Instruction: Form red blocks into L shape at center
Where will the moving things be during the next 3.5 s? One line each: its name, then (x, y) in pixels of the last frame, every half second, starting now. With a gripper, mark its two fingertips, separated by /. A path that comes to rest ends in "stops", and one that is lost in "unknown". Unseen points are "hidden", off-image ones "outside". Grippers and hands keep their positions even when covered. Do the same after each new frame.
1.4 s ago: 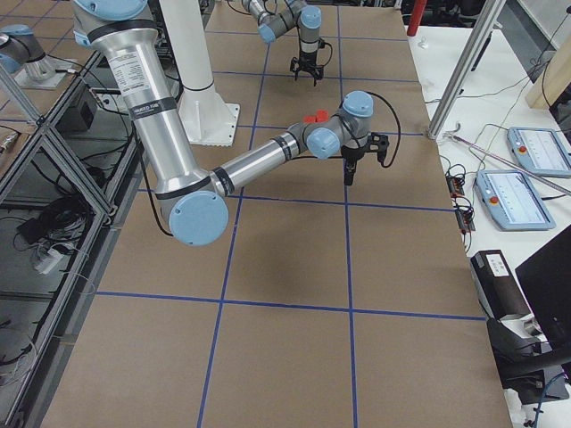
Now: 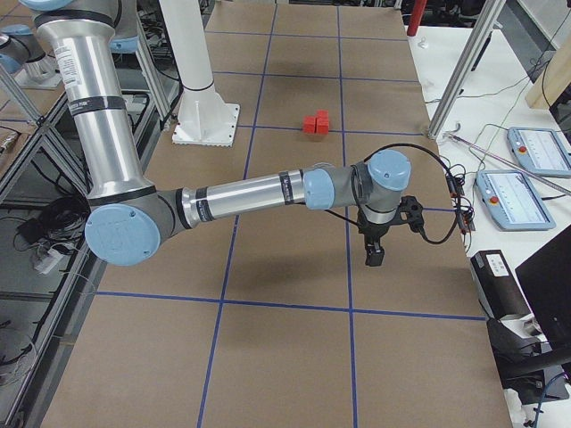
robot's left gripper: outside/(340, 1) outside outside outside outside outside stops
robot's right gripper: (362, 234)/(369, 263) (349, 235)/(355, 265) (345, 238)/(350, 267) (346, 236)/(353, 266) (339, 242)/(345, 272) (336, 241)/(342, 271) (335, 237)/(340, 267) (332, 239)/(337, 269)

